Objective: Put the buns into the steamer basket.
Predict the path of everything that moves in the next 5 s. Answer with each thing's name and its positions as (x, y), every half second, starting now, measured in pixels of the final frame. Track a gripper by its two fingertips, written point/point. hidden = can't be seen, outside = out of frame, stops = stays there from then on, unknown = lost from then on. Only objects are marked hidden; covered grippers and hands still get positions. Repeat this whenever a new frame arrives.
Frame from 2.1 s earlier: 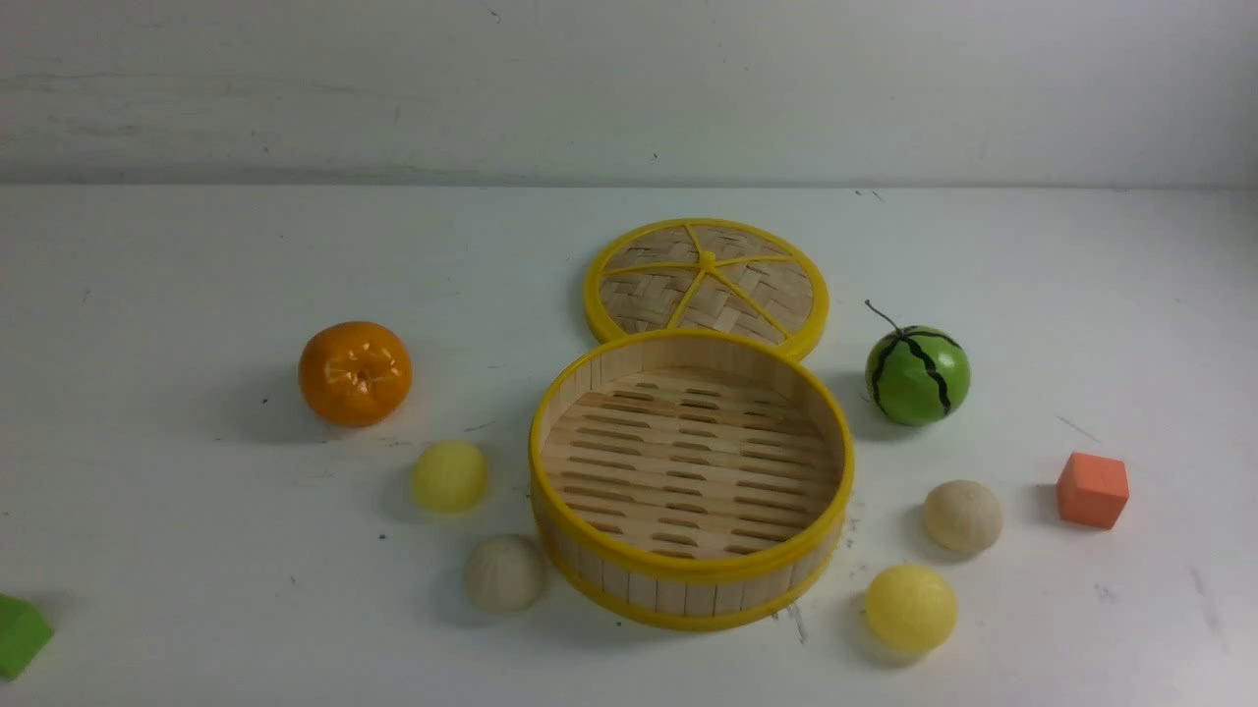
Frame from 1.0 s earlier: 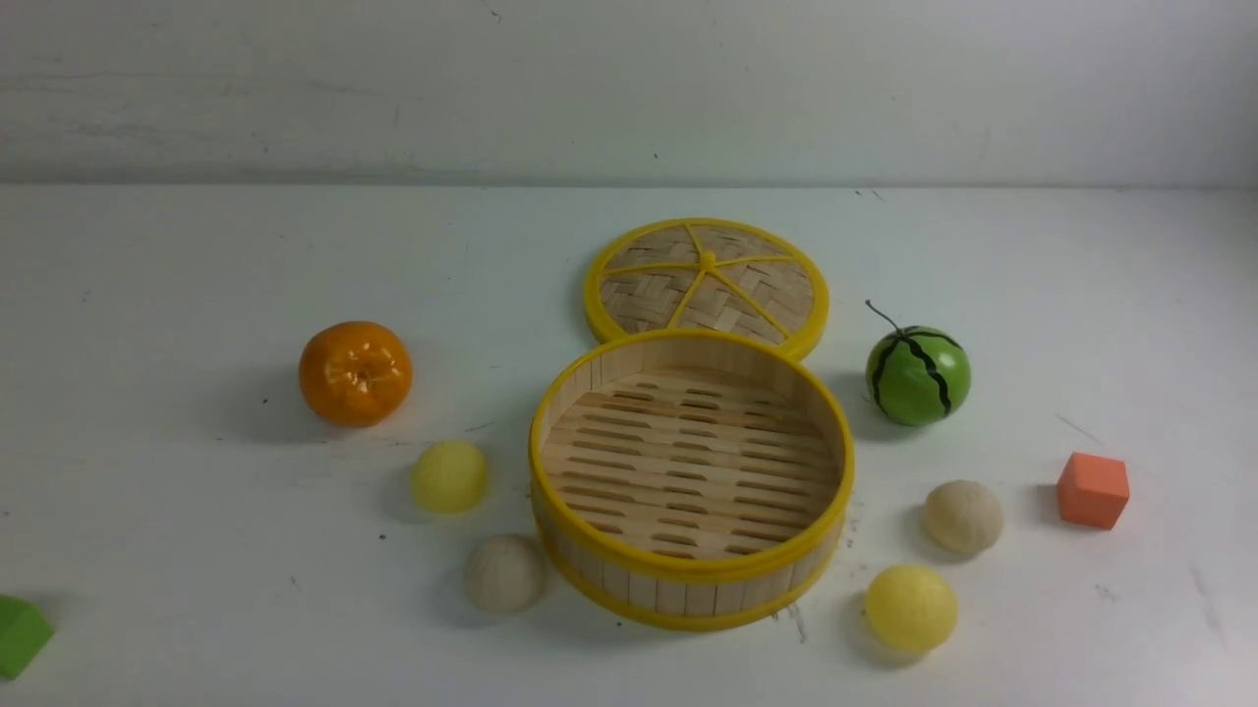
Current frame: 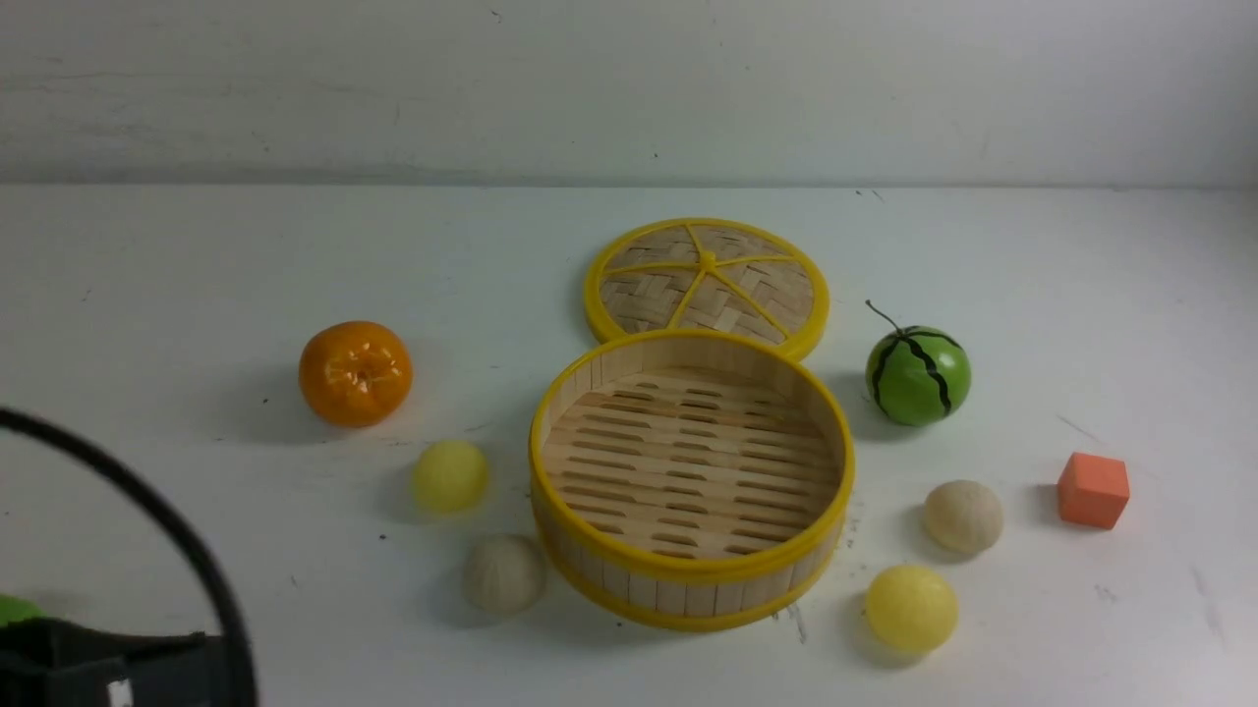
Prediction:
yellow bun: (450, 477) (450, 477) (450, 477) (450, 477) (461, 473) (515, 452) (570, 431) (615, 417) (623, 428) stops
robot's left gripper: (206, 657)/(206, 657) (420, 529)/(421, 529) (442, 445)/(442, 445) (446, 448)/(486, 455) (455, 458)/(486, 464) (466, 397)/(466, 397) (662, 389)/(662, 390) (624, 387)/(649, 394) (543, 358)/(551, 359) (501, 535)/(529, 545) (503, 537)/(542, 552)

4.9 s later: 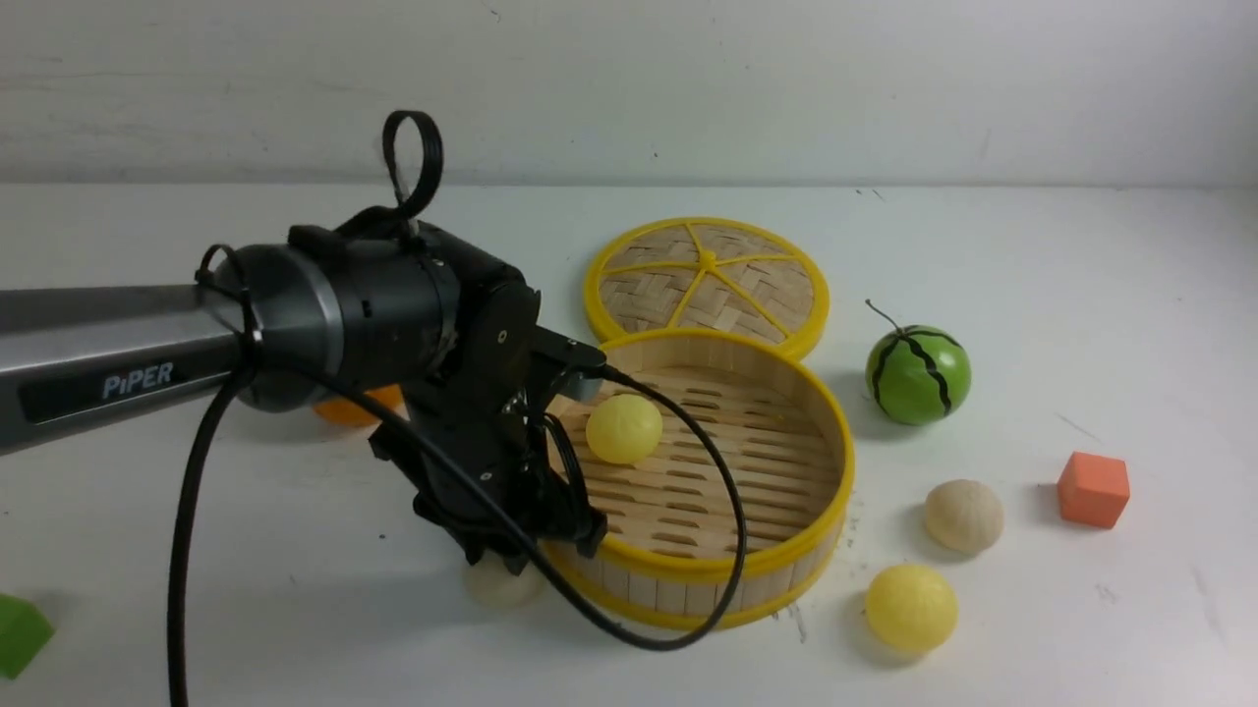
white bun: (503, 570) (504, 570) (505, 571) (515, 568) (584, 540) (654, 512) (666, 501) stops
robot's left gripper: (506, 542)/(545, 558) (505, 523)/(544, 538) (502, 533)/(540, 545) (520, 549)/(520, 549) (619, 445)/(619, 445) (681, 476)/(707, 485) (660, 322)/(676, 325) (371, 406)/(371, 406) (124, 696)/(124, 696) outside outside
robot's right gripper: outside outside outside outside outside outside outside outside outside outside (990, 623)/(1034, 617)

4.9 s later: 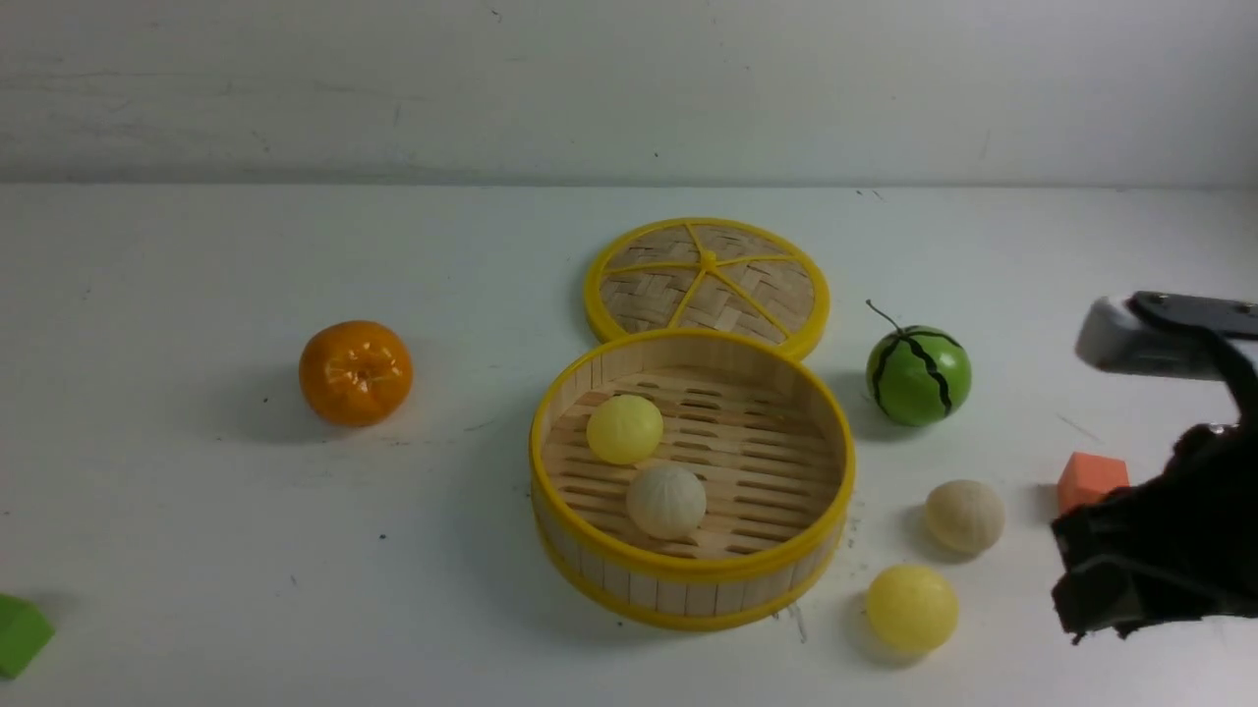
yellow bun: (910, 609) (910, 609) (906, 607) (909, 609) (924, 597) (957, 564) (753, 379) (725, 403) stops
robot's right gripper: (1069, 604)/(1115, 603) (908, 580)/(948, 572) (888, 592)/(926, 583) (886, 594)/(924, 585) (920, 602)/(922, 602) (949, 547)/(952, 546) (759, 360)/(762, 360) (712, 392)/(750, 385) (922, 405)/(945, 400) (956, 487)/(992, 490) (945, 479)/(979, 480)

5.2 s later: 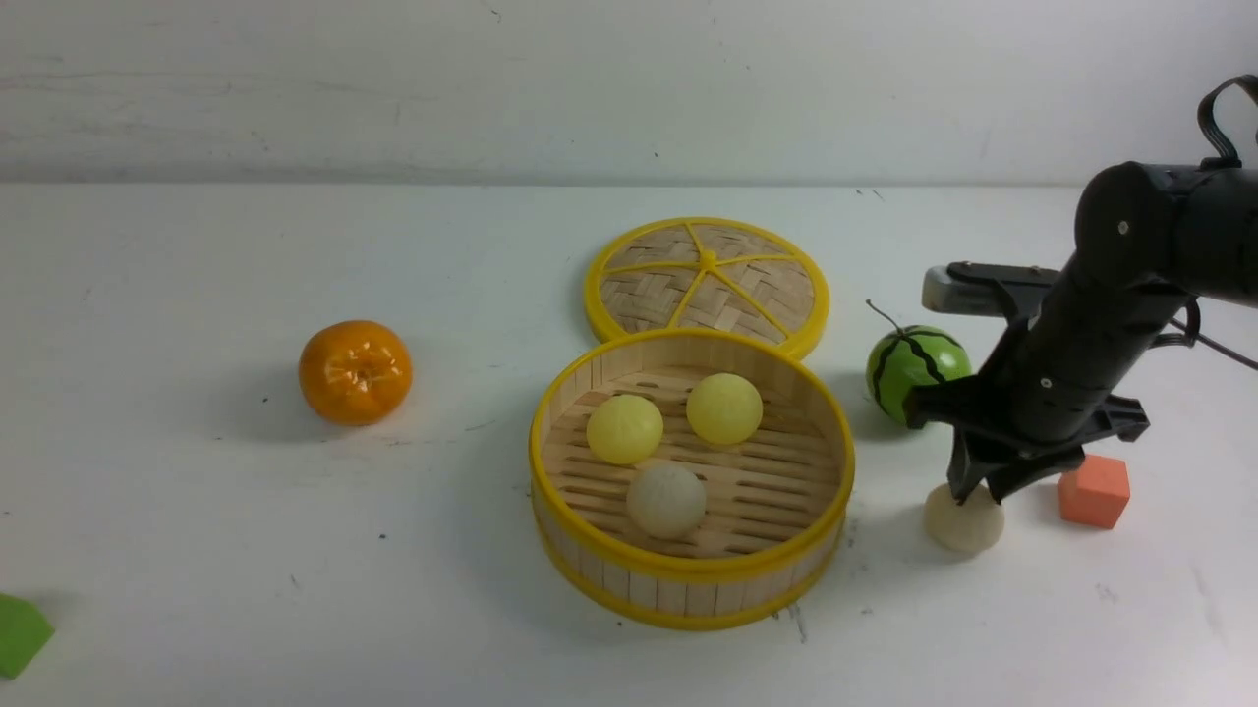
white bun: (963, 517) (963, 518) (965, 522) (904, 480) (792, 446) (764, 481) stops
robot's right gripper: (949, 488)/(985, 490) (949, 497)/(986, 498) (952, 508)/(982, 509) (956, 448)/(959, 448) (777, 446)/(781, 446) (742, 438)/(804, 437) (1040, 481)/(1043, 481) outside outside outside outside

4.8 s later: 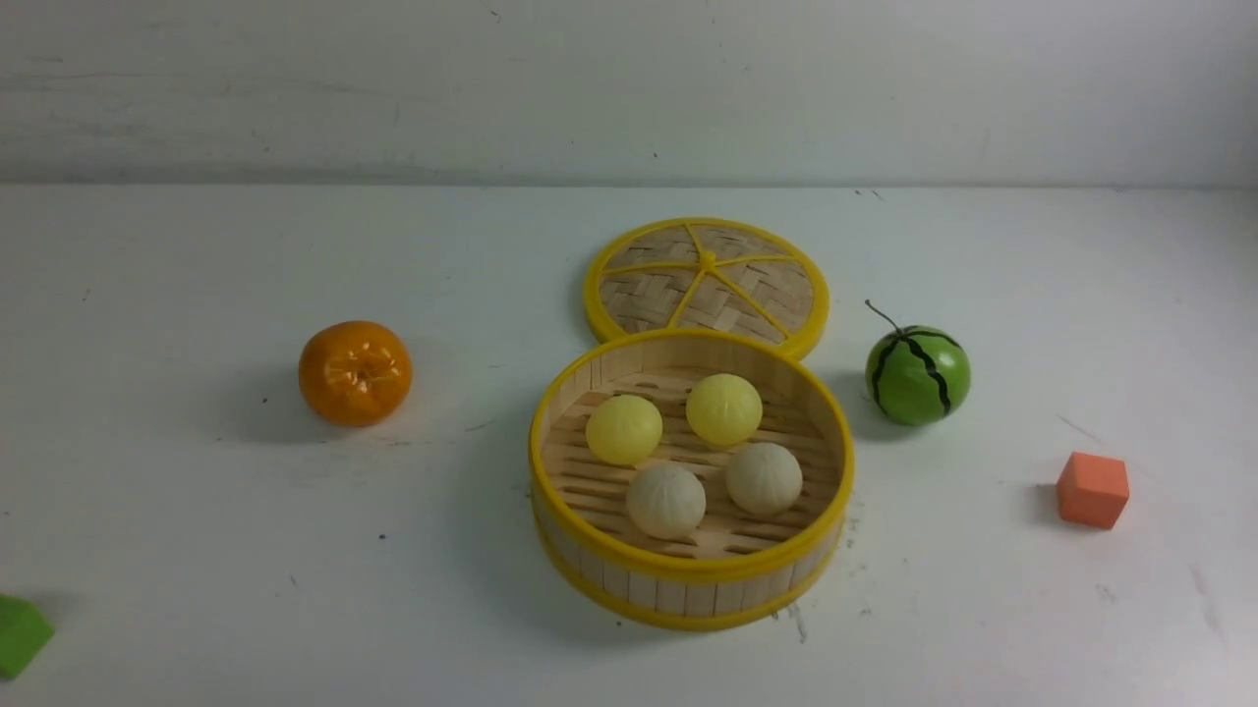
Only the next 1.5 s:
robot's left gripper: outside (89, 687)/(122, 702) outside outside

